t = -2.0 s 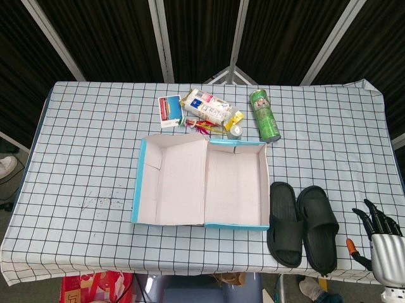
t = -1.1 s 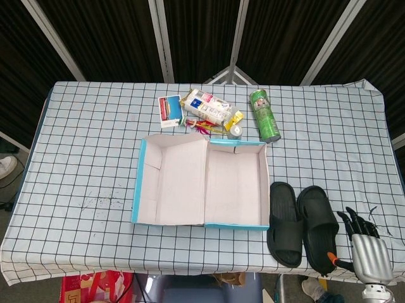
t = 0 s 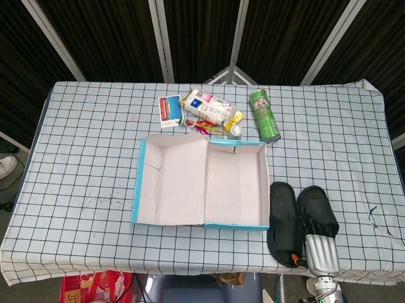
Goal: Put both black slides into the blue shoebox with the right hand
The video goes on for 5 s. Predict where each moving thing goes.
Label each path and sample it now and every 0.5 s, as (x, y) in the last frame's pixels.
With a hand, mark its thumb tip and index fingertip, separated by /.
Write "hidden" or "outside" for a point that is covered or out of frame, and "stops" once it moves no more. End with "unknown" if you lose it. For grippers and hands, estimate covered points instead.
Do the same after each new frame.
black slide sandal: (285, 225) (284, 223) (285, 218) (293, 204) (299, 180) (257, 176) (234, 174) (225, 174) (225, 181) (224, 181) (237, 181)
blue shoebox: (202, 182) (202, 182) (202, 182) (202, 182) (202, 182) (202, 182) (202, 182) (202, 182) (202, 182) (205, 175) (207, 175)
right robot hand: (293, 255)/(299, 217) (289, 250)/(292, 215) (288, 243)/(292, 215) (296, 232)/(301, 203) (301, 209)/(307, 178) (261, 195)/(271, 169) (236, 187)/(246, 169) (227, 184)/(235, 170) (227, 191)/(234, 177) (225, 199)/(232, 182) (233, 203)/(240, 184)

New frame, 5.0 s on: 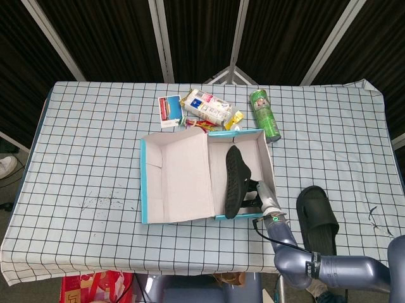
black slide sandal: (237, 181) (237, 180) (227, 179) (225, 179) (227, 180) (227, 180) (227, 181) (228, 182) (228, 182) (224, 177) (225, 175)
blue shoebox: (207, 175) (211, 173) (209, 174) (208, 174) (209, 175) (209, 180) (210, 181) (211, 182) (211, 183) (208, 179) (208, 177)
right robot hand: (233, 203)/(240, 184) (232, 201)/(240, 182) (221, 200)/(230, 182) (220, 202)/(228, 182) (223, 203)/(230, 182) (223, 205)/(230, 184) (224, 207)/(230, 185) (225, 208)/(230, 185) (226, 209)/(230, 186) (225, 202)/(230, 179) (228, 198)/(234, 170)

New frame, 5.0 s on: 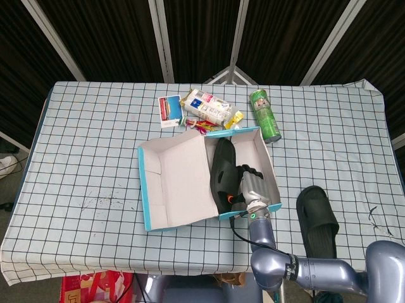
right robot hand: (228, 198)/(234, 170) (233, 199)/(237, 170) (232, 205)/(241, 169) (238, 200)/(248, 164) (259, 187)/(265, 160) (292, 179)/(293, 167) (323, 189)/(323, 184) (332, 221)/(342, 183) (324, 229)/(328, 190) (322, 226)/(326, 192) (328, 219)/(333, 202)

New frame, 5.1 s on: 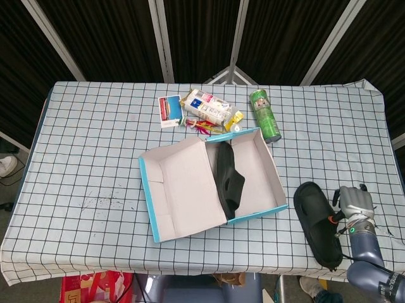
black slide sandal: (318, 225) (318, 225) (318, 225) (318, 225) (318, 224) (316, 221) (315, 219) (322, 207) (326, 195) (326, 178) (304, 168)
right robot hand: (329, 218)/(334, 205) (331, 216)/(337, 196) (329, 219)/(333, 184) (325, 220)/(328, 186) (323, 220)/(324, 189) (319, 217)/(321, 195) (320, 215)/(324, 199) (325, 208)/(331, 191) (331, 199)/(339, 182) (331, 186)/(340, 167) (308, 177)/(317, 156)

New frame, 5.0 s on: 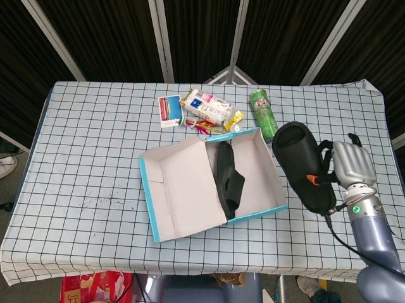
black slide sandal: (229, 181) (229, 181) (231, 182) (233, 188) (234, 192) (233, 193) (231, 194) (232, 192) (232, 189) stops
black slide sandal: (304, 168) (271, 164) (260, 170) (259, 183) (261, 192) (261, 193) (259, 194) (261, 194) (264, 191) stops
right robot hand: (308, 177)/(317, 156) (274, 171)/(283, 151) (262, 175)/(272, 157) (261, 185)/(269, 166) (262, 191)/(268, 173) (262, 193)/(267, 174) (261, 196)/(267, 176) (265, 202)/(271, 179) (268, 198)/(277, 167) (279, 191)/(288, 150) (316, 212)/(319, 182)

